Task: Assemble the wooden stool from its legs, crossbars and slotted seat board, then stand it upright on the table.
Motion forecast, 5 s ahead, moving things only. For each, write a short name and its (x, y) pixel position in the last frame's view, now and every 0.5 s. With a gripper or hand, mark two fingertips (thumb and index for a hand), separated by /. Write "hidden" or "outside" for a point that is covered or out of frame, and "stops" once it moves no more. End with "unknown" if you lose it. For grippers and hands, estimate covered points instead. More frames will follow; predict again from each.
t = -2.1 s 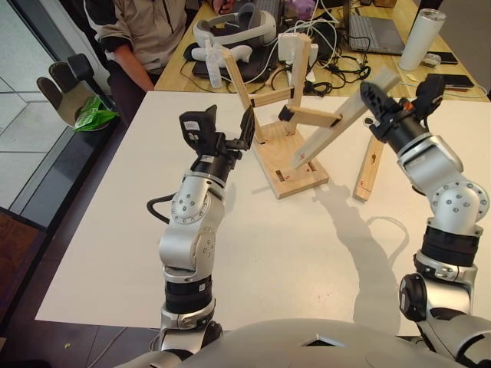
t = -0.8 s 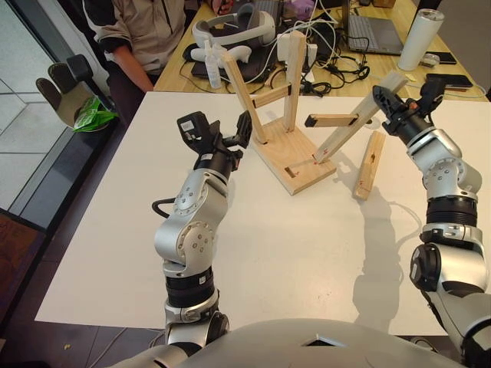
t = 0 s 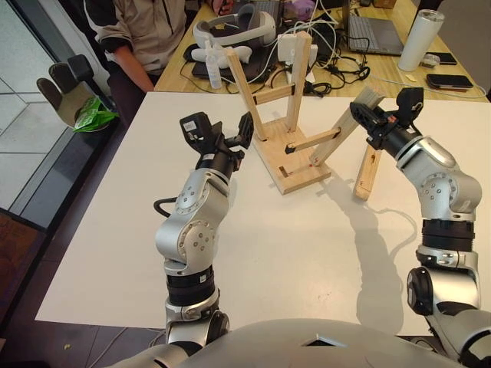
wooden seat board with two legs: (282, 128) (271, 135) (277, 133) (273, 133) stops
wooden leg with crossbar: (340, 130) (325, 138) (330, 139) (325, 140) (320, 140) (316, 141) (313, 143) stops
left gripper: (220, 122)/(250, 112) (218, 120)/(247, 110) (184, 129)/(214, 121) (185, 134)/(215, 127) (187, 139)/(217, 134) (188, 144)/(218, 139) (189, 146)/(219, 141) (187, 147)/(217, 142) (184, 147)/(214, 142) (185, 144)/(216, 139) (187, 141)/(218, 136)
right gripper: (351, 103)/(366, 103) (334, 112)/(350, 110) (338, 113)/(354, 112) (330, 107)/(351, 104) (323, 100)/(348, 97) (317, 91)/(345, 87) (316, 71)/(345, 68) (334, 86)/(362, 87) (356, 140)/(386, 142) (349, 172)/(379, 172) (354, 178)/(376, 180)

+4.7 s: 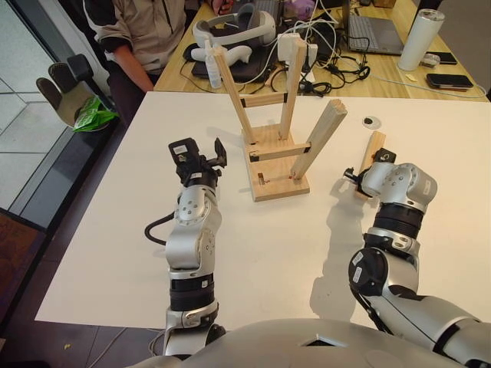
wooden leg with slot: (370, 166) (377, 166) (384, 144) (391, 123) (383, 166) (379, 183) (374, 140) (366, 67) (351, 12) (313, 24) (274, 37)
left gripper: (186, 142)/(217, 137) (188, 140)/(219, 136) (173, 121)/(205, 116) (159, 102)/(192, 96) (151, 103)/(185, 96) (165, 120)/(197, 115) outside outside outside outside (219, 0)/(257, 0)
right gripper: (346, 175)/(377, 176) (360, 179)/(376, 182) (372, 146)/(388, 148) (385, 113)/(400, 114) (375, 173)/(396, 171) (371, 191)/(392, 190) (365, 140)/(385, 140) (356, 62)/(377, 62) (343, 7)/(364, 5) (312, 44)/(334, 29) (281, 81)/(303, 53)

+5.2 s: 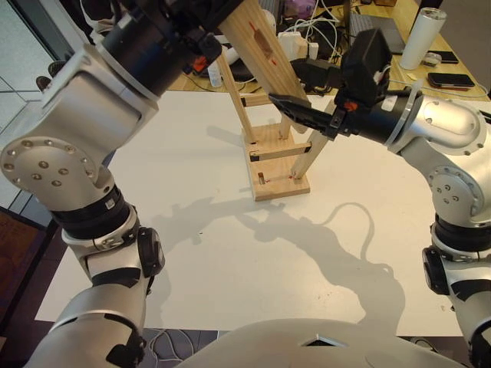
wooden seat board with two legs: (270, 133) (270, 133) (270, 133) (270, 133) (270, 133) (270, 133) (270, 133) (260, 134) (238, 131) (241, 132) (256, 138)
wooden leg with crossbar: (311, 141) (311, 141) (311, 141) (311, 141) (311, 141) (311, 141) (311, 141) (294, 146) (265, 138) (264, 140) (283, 155)
wooden leg with slot: (259, 42) (263, 51) (262, 67) (189, 90) (183, 126) (210, 141) (220, 144) (213, 144) (191, 146) (191, 149) (206, 148)
left gripper: (219, 0)/(257, 0) (227, 0)/(265, 0) (242, 0)/(276, 0) (163, 46)/(190, 46) (152, 99)/(170, 93) (180, 116)/(195, 110) (192, 119)/(206, 114) (193, 118)/(208, 115) (168, 122)/(183, 118) (166, 125)/(183, 121) (190, 120)/(208, 119)
right gripper: (269, 96)/(291, 62) (269, 101)/(292, 68) (260, 107)/(282, 67) (342, 43)/(374, 24) (367, 19)/(405, 17) (365, 50)/(399, 54) (392, 81)/(419, 95) (377, 98)/(393, 112) (376, 90)/(390, 105) (375, 85)/(390, 101) (374, 84)/(389, 100)
hand on the left: outside outside outside outside outside outside outside (189, 5)/(196, 9) (217, 0)/(229, 3) (216, 0)/(227, 3) (212, 3)/(222, 6)

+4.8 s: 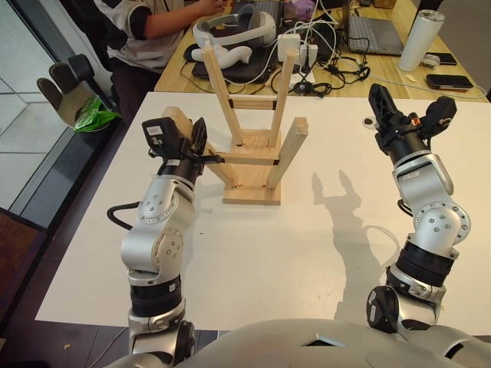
wooden seat board with two legs: (252, 136) (262, 140) (271, 144) (278, 143) (280, 139) (282, 139) (290, 138) (291, 136) (290, 135) (283, 132) (279, 129)
wooden leg with crossbar: (278, 154) (289, 156) (300, 159) (309, 158) (313, 154) (313, 153) (326, 152) (328, 151) (325, 150) (328, 141) (331, 134)
wooden leg with slot: (201, 147) (214, 150) (226, 154) (237, 153) (241, 149) (241, 149) (255, 152) (256, 150) (253, 148) (262, 148) (268, 148)
left gripper: (184, 119)/(203, 117) (198, 123)/(216, 121) (212, 127)/(229, 126) (224, 125)/(241, 125) (231, 127)/(249, 125) (230, 133)/(250, 131) (250, 142)/(270, 143) (244, 119)/(274, 122) (188, 40)/(235, 42) (216, 40)/(263, 47) (182, 27)/(229, 31)
right gripper: (374, 84)/(390, 100) (373, 83)/(388, 100) (371, 83)/(387, 99) (370, 83)/(386, 99) (369, 85)/(385, 101) (369, 85)/(385, 101) (372, 84)/(387, 100) (372, 84)/(387, 100) (370, 85)/(386, 100) (369, 85)/(384, 100) (318, 59)/(354, 54)
hand on the left: (214, 1)/(224, 4) (209, 5)/(218, 9) (203, 10)/(213, 14) (200, 12)/(209, 18) (199, 11)/(208, 17) (193, 9)/(202, 14) (166, 2)/(173, 4) (128, 0)/(133, 0) outside (97, 54)/(103, 63) (93, 40)/(98, 48)
hand on the right: outside outside outside (202, 9)/(209, 9) outside outside outside (116, 0)/(110, 0) outside (103, 52)/(99, 60) (99, 39)/(95, 46)

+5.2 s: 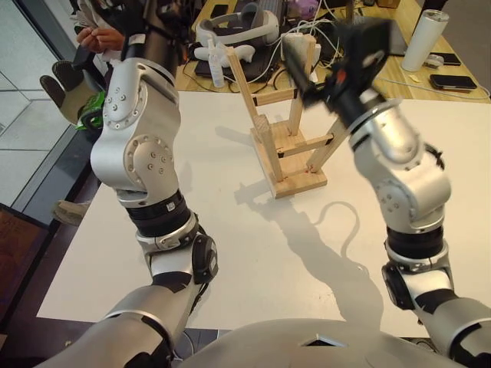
wooden leg with crossbar: (331, 133) (331, 134) (324, 138) (317, 142) (311, 144) (309, 145) (316, 143) (327, 138) (330, 133) stops
wooden leg with slot: (269, 147) (266, 149) (256, 148) (246, 148) (238, 148) (236, 148) (246, 147) (264, 146) (269, 148) stops
left gripper: (134, 0)/(183, 0) (134, 0)/(180, 0) (140, 44)/(171, 43) (146, 88)/(162, 87) (164, 94)/(170, 92) (170, 84)/(176, 83) (180, 116)/(186, 115) (215, 109)/(221, 109) (187, 87)/(193, 86) (182, 65)/(188, 64) (197, 66)/(203, 66)
right gripper: (284, 42)/(335, 23) (281, 150)/(311, 142) (299, 143)/(322, 135) (317, 137)/(333, 129) (339, 124)/(352, 121) (367, 114)/(382, 116) (367, 127)/(382, 124) (363, 102)/(380, 95) (402, 30)/(428, 23) (363, 69)/(398, 49) (344, 99)/(371, 85)
hand on the left: (91, 30)/(95, 38) (95, 38)/(104, 47) (101, 45)/(108, 54) (107, 52)/(113, 62) (105, 51)/(110, 60) (87, 44)/(90, 51) (90, 88)/(91, 96) (126, 136)/(123, 147) (139, 102)/(137, 113) (138, 94)/(137, 105) (146, 83)/(146, 92)
hand on the right: (97, 30)/(92, 37) (102, 38)/(97, 44) (106, 43)/(102, 49) (109, 48)/(106, 54) (107, 48)/(104, 54) (101, 52)/(100, 58) (115, 80)/(114, 88) (134, 94)/(137, 103) (138, 77)/(144, 84) (136, 84)/(142, 92) (137, 84)/(143, 93)

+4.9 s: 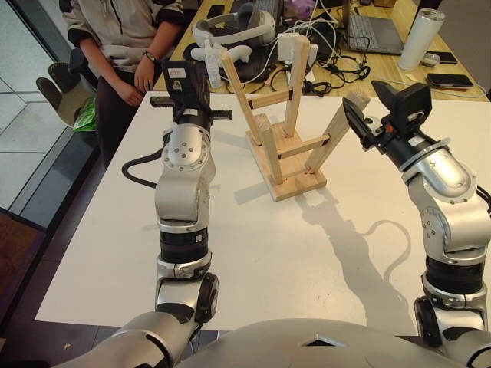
wooden seat board with two legs: (277, 131) (277, 129) (304, 109) (338, 97) (370, 96) (386, 96) (391, 100) (394, 100) (397, 100) (388, 100) (376, 100)
wooden leg with crossbar: (330, 133) (331, 133) (344, 133) (363, 132) (381, 135) (382, 144) (379, 149) (384, 149) (389, 149) (386, 149) (379, 150)
wooden leg with slot: (269, 148) (271, 144) (306, 108) (343, 77) (377, 78) (400, 97) (410, 113) (416, 113) (422, 112) (415, 112) (403, 112)
left gripper: (196, 66)/(202, 65) (202, 68)/(208, 68) (206, 65)/(212, 65) (210, 58)/(216, 59) (217, 38)/(224, 40) (226, 19)/(233, 21) (225, 18)/(231, 19) (224, 24)/(230, 25) (223, 30)/(230, 31) (226, 33)/(232, 34) (230, 34)/(236, 35)
right gripper: (343, 97)/(372, 81) (348, 103)/(368, 99) (373, 121)/(386, 118) (394, 134)/(409, 128) (406, 144)/(424, 138) (396, 152)/(411, 153) (382, 146)/(394, 149) (385, 138)/(398, 129) (388, 129)/(402, 109) (384, 127)/(397, 105) (377, 126)/(389, 104)
hand on the left: (142, 95)/(140, 105) (162, 34)/(168, 42) (197, 6)/(207, 12) (214, 3)/(225, 9) (216, 2)/(226, 7) (219, 0)/(229, 3) (218, 0)/(228, 2) (218, 0)/(228, 3) (217, 0)/(228, 3) (212, 1)/(222, 3) (206, 2)/(215, 3)

